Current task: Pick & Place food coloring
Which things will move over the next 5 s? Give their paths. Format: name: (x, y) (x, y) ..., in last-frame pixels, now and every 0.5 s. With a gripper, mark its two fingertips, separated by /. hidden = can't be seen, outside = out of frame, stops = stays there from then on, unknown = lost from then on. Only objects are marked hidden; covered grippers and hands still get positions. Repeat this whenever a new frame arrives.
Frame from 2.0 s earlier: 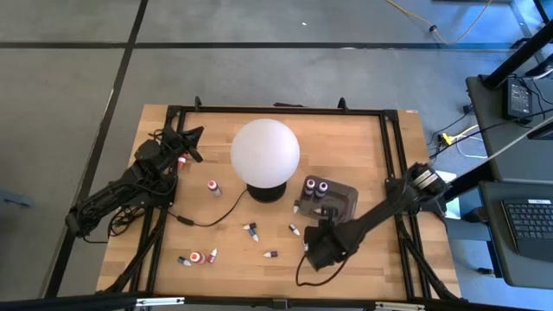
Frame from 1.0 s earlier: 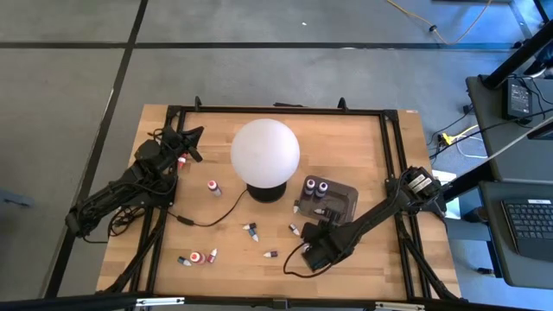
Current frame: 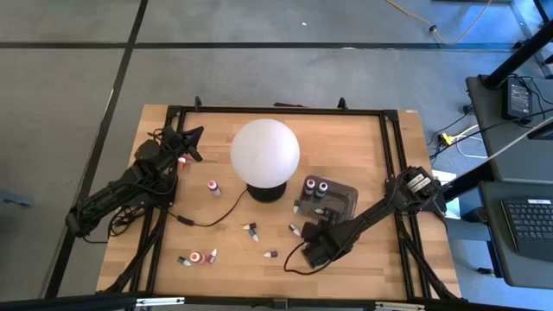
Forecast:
robot's right gripper: (317, 235)/(319, 228) (317, 236)/(318, 229) (317, 235)/(318, 231) (319, 232)/(319, 227) (332, 210)/(332, 205) (320, 210)/(321, 205) (315, 206)/(317, 201) (310, 208)/(312, 201) (309, 206)/(311, 198) (321, 210)/(321, 200) (335, 183)/(337, 174)

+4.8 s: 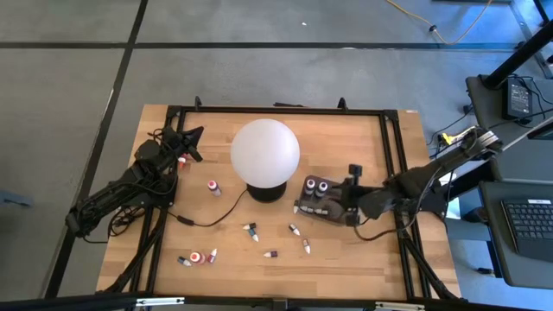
robot's left gripper: (203, 128)/(203, 128) (202, 127)/(202, 127) (200, 125)/(201, 126) (200, 124)/(205, 128) (203, 127)/(209, 134) (200, 124)/(206, 131) (190, 135)/(200, 139) (179, 152)/(190, 155) (177, 156)/(188, 159) stops
robot's right gripper: (329, 197)/(330, 187) (338, 181)/(340, 172) stops

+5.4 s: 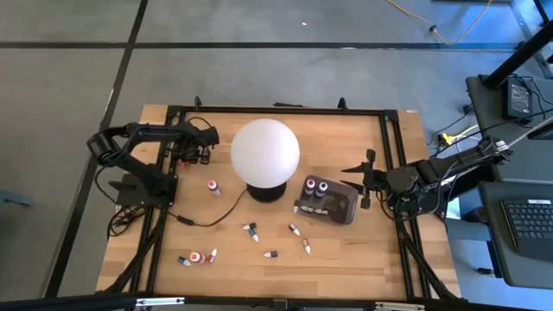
large red food coloring bottle: (182, 160) (182, 160) hidden (194, 107) (213, 100) (232, 124) (254, 179) (272, 219) (282, 231) (288, 236) (292, 237)
robot's left gripper: (180, 158)/(187, 160) (180, 158)/(186, 160) (177, 141)/(182, 143) (177, 116)/(184, 117) (212, 100)/(218, 105) (233, 116)/(237, 123) (250, 161)/(253, 165) (273, 216)/(272, 212) (287, 227)/(286, 220) (294, 226)/(291, 219) (296, 238)/(295, 232)
robot's right gripper: (340, 180)/(341, 171) (340, 180)/(341, 171) (340, 181)/(341, 171) (340, 181)/(341, 172) (340, 181)/(341, 171) (340, 180)/(341, 171) (340, 180)/(341, 171) (340, 180)/(341, 171) (337, 186)/(339, 179) (323, 202)/(323, 194) (314, 214)/(312, 204)

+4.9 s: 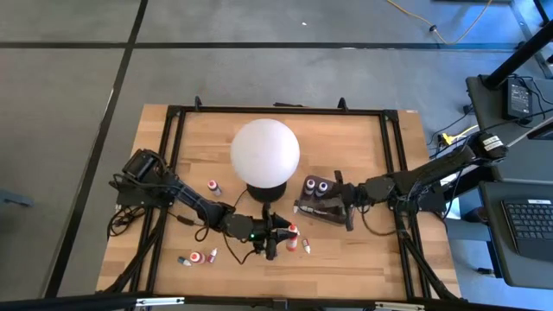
robot's right gripper: (316, 211)/(314, 201) (304, 218)/(302, 208) (304, 216)/(302, 207) (304, 215)/(302, 206) (304, 215)/(302, 206) (304, 215)/(302, 206) (304, 210)/(302, 201) stops

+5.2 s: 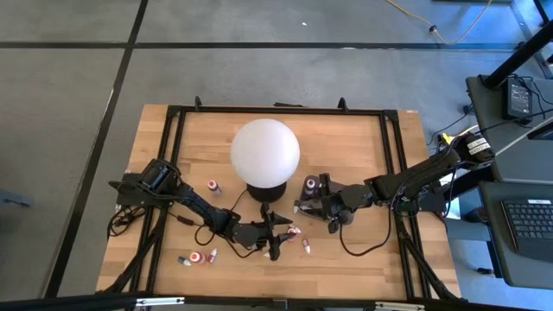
robot's left gripper: (296, 233)/(293, 222) (296, 233)/(293, 223) (297, 233)/(294, 223) (295, 232)/(296, 226) (268, 203)/(275, 213) (243, 205)/(250, 218) (220, 164)/(229, 177) (197, 135)/(206, 147) (173, 92)/(184, 105) (172, 85)/(183, 97) (207, 130)/(217, 145)
robot's right gripper: (304, 210)/(302, 201) (304, 210)/(302, 201) (304, 210)/(302, 201) (304, 212)/(302, 202) (303, 224)/(300, 215) (299, 232)/(295, 223) (296, 230)/(292, 221) (286, 216)/(284, 206) (283, 207)/(282, 197) stops

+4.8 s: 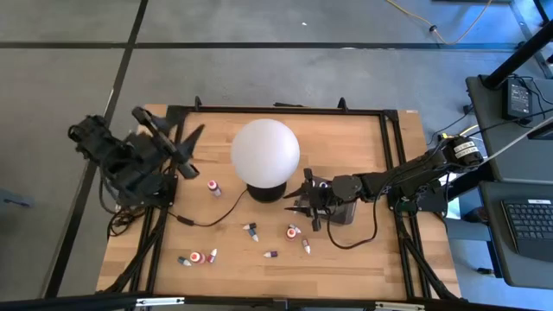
robot's left gripper: (193, 110)/(205, 124) (218, 206)/(217, 223) (220, 208)/(211, 223) (204, 210)/(194, 224) (197, 206)/(189, 219) (201, 206)/(192, 219) (205, 202)/(198, 216) stops
robot's right gripper: (284, 209)/(283, 199) (284, 209)/(283, 199) (285, 209)/(283, 199) (287, 217)/(285, 205) (288, 220)/(285, 202) (293, 233)/(287, 212) (293, 245)/(287, 225) (292, 243)/(287, 225) (293, 240)/(289, 228) (292, 237)/(289, 230) (299, 233)/(297, 225)

